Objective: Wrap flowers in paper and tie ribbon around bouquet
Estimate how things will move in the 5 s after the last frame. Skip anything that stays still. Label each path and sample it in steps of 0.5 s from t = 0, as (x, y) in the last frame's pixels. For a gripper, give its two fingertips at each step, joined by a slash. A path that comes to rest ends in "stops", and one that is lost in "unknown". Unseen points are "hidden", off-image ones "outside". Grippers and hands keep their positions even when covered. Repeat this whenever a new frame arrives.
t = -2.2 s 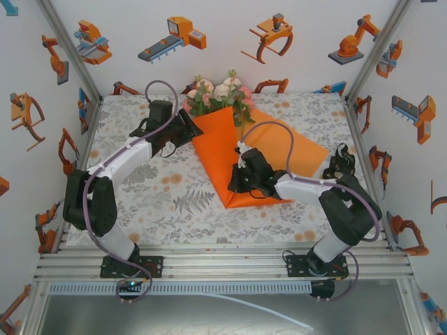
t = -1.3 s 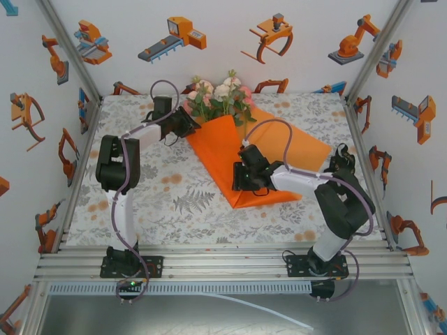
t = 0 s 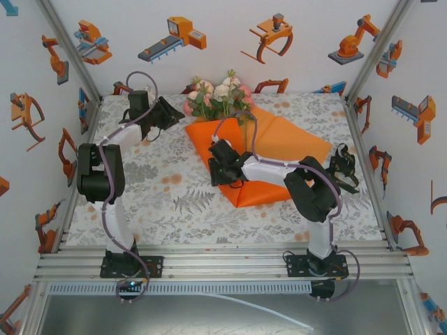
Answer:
robot's left gripper: (173, 113)/(178, 108) (196, 132)/(197, 131) (191, 123)/(193, 121) (181, 115)/(183, 112) (187, 122)/(189, 120) (198, 138)/(200, 136) (182, 121)/(184, 119) (172, 121)/(174, 118) (213, 155)/(213, 155) (213, 162)/(213, 162) (195, 147)/(195, 147)
robot's right gripper: (212, 173)/(220, 172) (211, 172)/(220, 171) (216, 175)/(227, 174) (222, 183)/(232, 182) (221, 183)/(231, 182) (221, 183)/(232, 182) (223, 184)/(234, 184) stops

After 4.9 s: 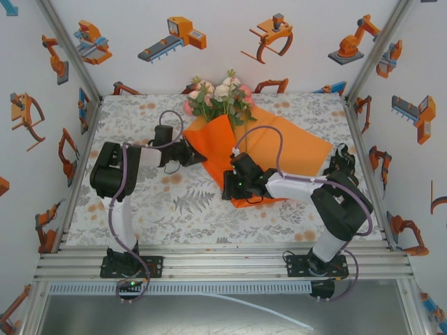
robot's left gripper: (201, 152)/(201, 152) (189, 138)/(189, 138) (175, 128)/(175, 128) (172, 127)/(172, 127) (215, 171)/(215, 171) (216, 176)/(216, 176) (208, 168)/(208, 168) (197, 147)/(197, 147) (170, 127)/(170, 127) (191, 123)/(193, 122) (227, 169)/(228, 169)
robot's right gripper: (224, 187)/(234, 186) (226, 186)/(235, 186) (226, 186)/(235, 186) (225, 186)/(234, 186) (220, 187)/(230, 187) (220, 187)/(230, 187) (221, 187)/(231, 187) (222, 188)/(232, 188) (222, 188)/(232, 188) (225, 167)/(238, 167) (281, 159)/(297, 170)

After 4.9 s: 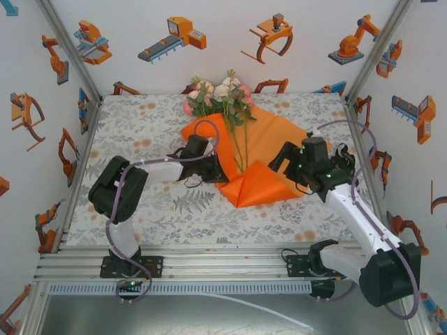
robot's left gripper: (225, 170)/(226, 170) (236, 168)/(238, 168) (236, 169)/(237, 169) (235, 170)/(236, 169) (235, 170)/(236, 169) (234, 171)/(235, 170) (234, 171)/(235, 171) (236, 172)/(237, 172) (236, 172)/(237, 172) stops
robot's right gripper: (277, 155)/(294, 165) (276, 174)/(290, 183) (269, 179)/(282, 186) (289, 166)/(304, 177) (304, 156)/(317, 169) (294, 156)/(303, 169) (294, 164)/(304, 177) (311, 170)/(323, 187) (301, 177)/(311, 193) (289, 187)/(297, 203) (276, 187)/(289, 198)

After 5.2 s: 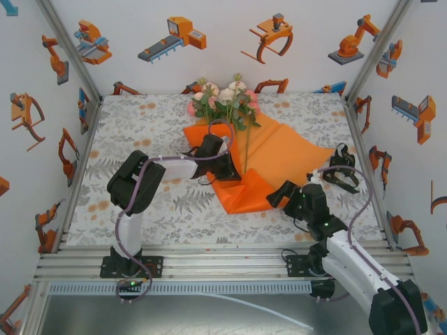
orange wrapping paper: (255, 160) (252, 159) (244, 157) (239, 157) (245, 159) (253, 162) (251, 161) (244, 159) (252, 162) (256, 163) (256, 163)
robot's right gripper: (276, 189)/(291, 198) (279, 181)/(290, 187) (260, 174)/(264, 174) (245, 177)/(253, 175) (259, 168)/(276, 172) (297, 165)/(308, 178) (308, 167)/(308, 167) (263, 158)/(266, 158) (295, 158)/(311, 163) (255, 197)/(264, 198) (266, 185)/(285, 186)

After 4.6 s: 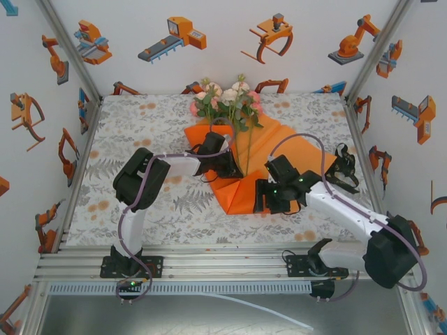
orange wrapping paper: (256, 163) (256, 163) (256, 162) (255, 161) (255, 158) (255, 156) (256, 156) (256, 156) (256, 156) (256, 156) (251, 155)
robot's left gripper: (240, 167)/(241, 166) (240, 167)/(241, 166) (235, 166)/(236, 166) (218, 140)/(222, 138) (186, 177)/(193, 173) (217, 169)/(221, 167) (222, 170)/(227, 168) stops
robot's right gripper: (255, 199)/(269, 200) (264, 183)/(276, 184) (256, 172)/(256, 172) (253, 170)/(253, 170) (251, 166)/(251, 166) (251, 166)/(252, 166) (253, 159)/(264, 159) (261, 184)/(269, 186) (286, 178)/(305, 188) (291, 183)/(309, 195) (289, 173)/(295, 176)

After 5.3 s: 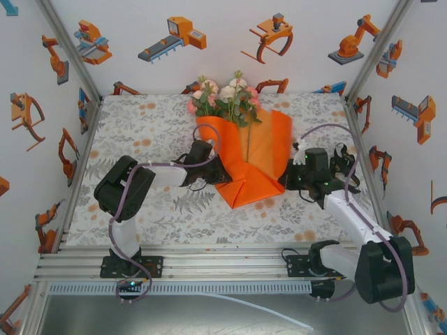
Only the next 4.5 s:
orange wrapping paper: (247, 154) (235, 150) stops
robot's left gripper: (225, 171)/(229, 169) (229, 170)/(233, 168) (229, 169)/(233, 168) (230, 169)/(234, 167) (222, 170)/(226, 168) (201, 153)/(206, 149) (206, 148)/(213, 142) (211, 145)/(211, 145) (209, 146)/(209, 146) (206, 149)/(209, 147)
robot's right gripper: (281, 170)/(281, 170) (241, 178)/(241, 178) (236, 163)/(236, 163) (230, 164)/(230, 164) (238, 171)/(238, 171) (237, 174)/(237, 174) (235, 174)/(235, 174) (230, 174)/(237, 172) (255, 163)/(260, 165) (252, 180)/(259, 183)

